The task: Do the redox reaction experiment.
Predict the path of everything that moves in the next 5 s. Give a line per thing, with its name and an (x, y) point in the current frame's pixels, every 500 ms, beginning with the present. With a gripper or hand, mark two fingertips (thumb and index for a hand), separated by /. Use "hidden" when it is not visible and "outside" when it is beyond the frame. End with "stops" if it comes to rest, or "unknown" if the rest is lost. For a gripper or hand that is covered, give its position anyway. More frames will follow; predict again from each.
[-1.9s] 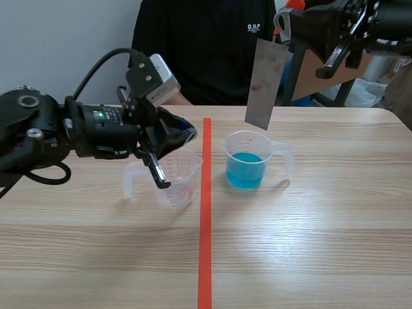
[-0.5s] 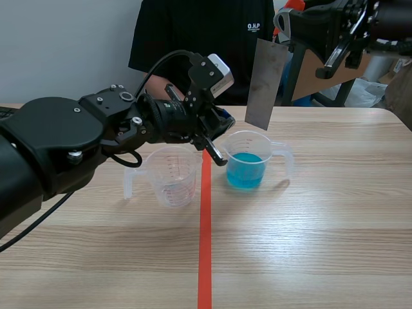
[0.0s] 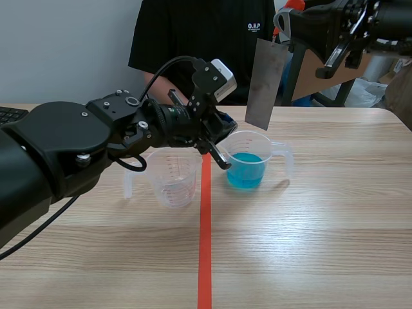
metal strip with red tab: (267, 79) (267, 79) (267, 79) (267, 79) (267, 79) (267, 79) (265, 80) (242, 86) (195, 97) (157, 114) (156, 115)
robot's left gripper: (231, 122)/(231, 122) (232, 121)/(232, 121) (232, 121)/(232, 121) (225, 122)/(225, 122) (152, 134)/(152, 134) outside outside outside outside outside outside
robot's right gripper: (281, 19)/(282, 18) (281, 19)/(282, 18) (281, 19)/(282, 18) (281, 19)/(282, 18) (281, 19)/(282, 18) (281, 19)/(282, 18) (281, 19)/(282, 18) (251, 40)/(252, 39) (187, 39)/(188, 38) (149, 60)/(149, 59) (147, 60)/(148, 59)

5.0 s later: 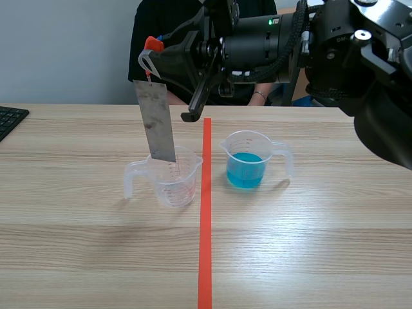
metal strip with red tab: (156, 115) (160, 118) (171, 136) (176, 156) (170, 165) (168, 176) (167, 185) stops
robot's left gripper: outside outside outside outside outside outside outside outside outside outside/(4, 236) outside/(47, 197)
robot's right gripper: (147, 60)/(148, 59) (149, 65)/(150, 64) (166, 85)/(167, 84) (167, 120)/(167, 119) (163, 143)/(173, 125) (110, 151)/(138, 100) (116, 124)/(148, 73) (238, 93)/(271, 62) (271, 152)/(303, 109) (273, 203)/(307, 142) (280, 200)/(320, 139)

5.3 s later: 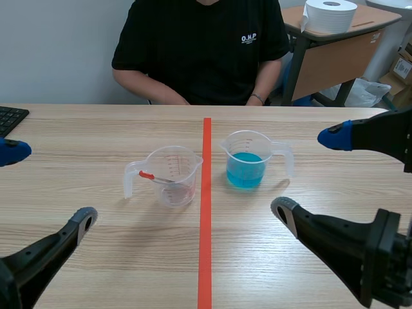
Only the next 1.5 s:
human hand on the left: outside (38, 112)/(21, 116) (16, 122)/(5, 120) (14, 121)/(1, 119)
robot's left gripper: (21, 152)/(83, 205) (21, 133)/(84, 185) (21, 133)/(84, 185) unknown
robot's right gripper: (281, 207)/(321, 144) (282, 211)/(321, 147) (285, 219)/(322, 151) unknown

